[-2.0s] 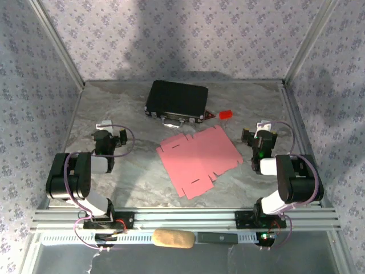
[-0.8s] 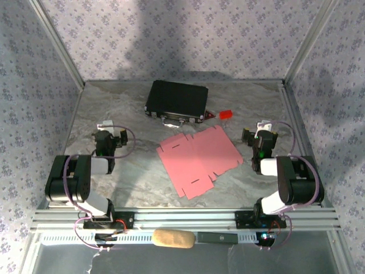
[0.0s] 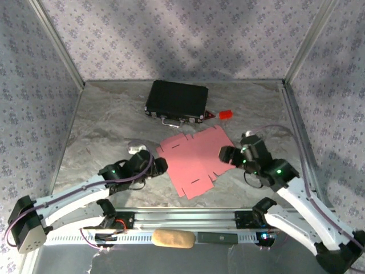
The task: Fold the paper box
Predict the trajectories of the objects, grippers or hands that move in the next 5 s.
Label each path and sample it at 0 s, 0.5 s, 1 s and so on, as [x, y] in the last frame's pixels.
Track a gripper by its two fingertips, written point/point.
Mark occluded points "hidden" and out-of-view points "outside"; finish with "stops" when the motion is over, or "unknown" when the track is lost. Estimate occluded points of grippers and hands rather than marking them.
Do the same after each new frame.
pink paper box: [198, 159] [198, 159] [198, 159] [198, 159] [198, 159] [198, 159] [199, 159] [203, 156] [205, 153] [205, 149] [205, 145]
robot's left gripper: [151, 168]/[164, 163] [162, 178]/[173, 171] [168, 181]/[179, 175] [175, 179]/[183, 173] [172, 180]/[181, 174] [172, 182]/[181, 176] [177, 181]/[186, 175] [179, 178]/[185, 174] [182, 173]/[184, 172] [184, 168]/[184, 167] [184, 158]/[185, 158]
robot's right gripper: [223, 151]/[238, 156] [215, 161]/[229, 167] [213, 159]/[226, 166] [213, 159]/[226, 166] [214, 160]/[227, 167] [214, 160]/[227, 167] [213, 161]/[226, 168] [213, 160]/[226, 167] [213, 159]/[224, 167] [215, 155]/[227, 163] [215, 165]/[225, 178]

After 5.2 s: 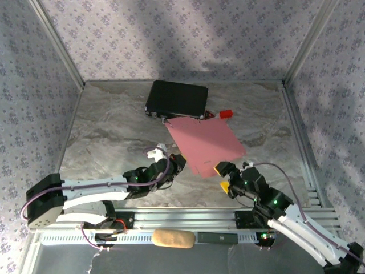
pink paper box: [205, 143] [205, 143] [208, 142] [217, 126] [218, 120] [216, 119] [206, 119] [195, 119] [189, 117] [191, 114] [193, 111]
robot's left gripper: [184, 158]/[184, 158] [185, 158]/[185, 158] [182, 156]/[182, 156] [148, 128]/[161, 124] [166, 143]/[181, 155] [172, 133]/[182, 141] [180, 127]/[180, 128] [165, 130]/[165, 130] [169, 134]/[169, 134] [172, 137]/[173, 137] [157, 137]/[169, 146]
robot's right gripper: [215, 168]/[221, 183] [212, 163]/[213, 175] [210, 163]/[210, 164] [221, 129]/[221, 129] [221, 121]/[221, 122] [219, 123]/[219, 124] [233, 105]/[236, 124] [234, 105]/[239, 122] [201, 110]/[209, 124] [204, 106]/[207, 115] [213, 113]/[213, 113]

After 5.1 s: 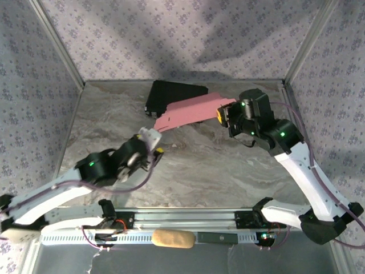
pink paper box: [194, 111] [195, 113] [196, 117] [194, 122] [189, 118] [188, 126] [191, 137] [191, 142] stops
robot's left gripper: [147, 140]/[160, 149] [148, 129]/[160, 139] [163, 127]/[167, 130] [168, 123]/[168, 123] [165, 133]/[165, 133] [166, 136]/[166, 136] [167, 140]/[167, 140] [166, 141]/[166, 141] [158, 138]/[165, 142] [163, 127]/[167, 130] [167, 132]/[172, 136]
robot's right gripper: [218, 112]/[218, 113] [220, 114]/[220, 114] [221, 114]/[221, 114] [230, 91]/[234, 113] [219, 98]/[227, 118] [190, 96]/[199, 112] [182, 99]/[188, 109] [183, 108]/[185, 112] [187, 112]/[187, 112] stops

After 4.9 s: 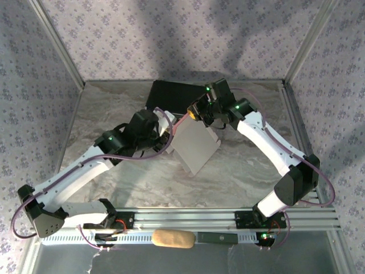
pink paper box: [192, 143] [193, 143] [193, 143] [194, 141] [197, 135] [194, 132] [194, 130] [194, 129] stops
robot's left gripper: [166, 132]/[171, 135] [170, 129]/[176, 135] [174, 129]/[176, 130] [146, 122]/[155, 124] [158, 136]/[161, 135] [168, 130]/[170, 130] [171, 129]/[174, 128] [169, 130]/[174, 129] [162, 127]/[166, 126] [167, 125]/[170, 124] [172, 126]/[175, 124]
robot's right gripper: [189, 112]/[189, 112] [188, 113]/[188, 113] [188, 114]/[188, 114] [201, 109]/[201, 109] [210, 104]/[210, 104] [212, 101]/[212, 101] [213, 98]/[213, 99] stops

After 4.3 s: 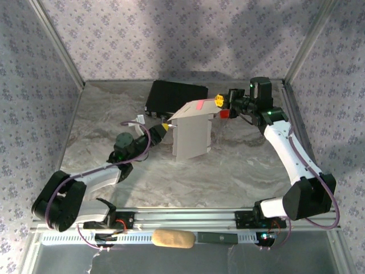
pink paper box: [193, 128] [192, 128] [191, 128] [191, 129] [191, 132] [197, 139] [204, 145] [212, 152] stops
robot's left gripper: [164, 128]/[167, 125] [170, 125]/[173, 123] [174, 126]/[177, 124] [177, 125]/[179, 124] [176, 129]/[181, 127] [157, 146]/[167, 145] [159, 153]/[164, 154] [170, 151]/[179, 157] [170, 152]/[180, 157] [179, 150]/[184, 152] [179, 151]/[182, 152]
robot's right gripper: [216, 99]/[216, 99] [216, 98]/[216, 99] [215, 99]/[215, 99] [212, 102]/[212, 102] [211, 104]/[211, 104] [210, 116]/[210, 116] [205, 128]/[206, 128] stops

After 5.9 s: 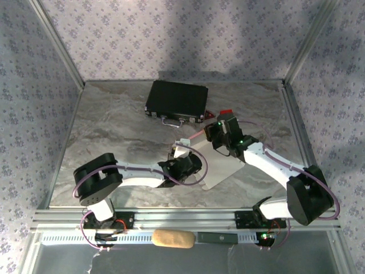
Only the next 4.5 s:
pink paper box: [213, 156] [209, 154] [207, 151] [207, 150] [208, 149] [208, 147] [203, 144] [208, 149] stops
robot's left gripper: [179, 149]/[186, 150] [168, 147]/[177, 149] [158, 153]/[162, 153] [173, 157]/[176, 159] [179, 157]/[183, 160] [180, 155]/[186, 159] [172, 150]/[179, 154] [175, 154]/[181, 158] [180, 154]/[186, 159] [181, 157]/[187, 163]
robot's right gripper: [204, 130]/[204, 131] [199, 130]/[199, 131] [197, 131]/[197, 132] [198, 131]/[198, 131] [197, 131]/[198, 131] [197, 130]/[197, 130] [192, 125]/[192, 125] [198, 131]/[198, 131] stops

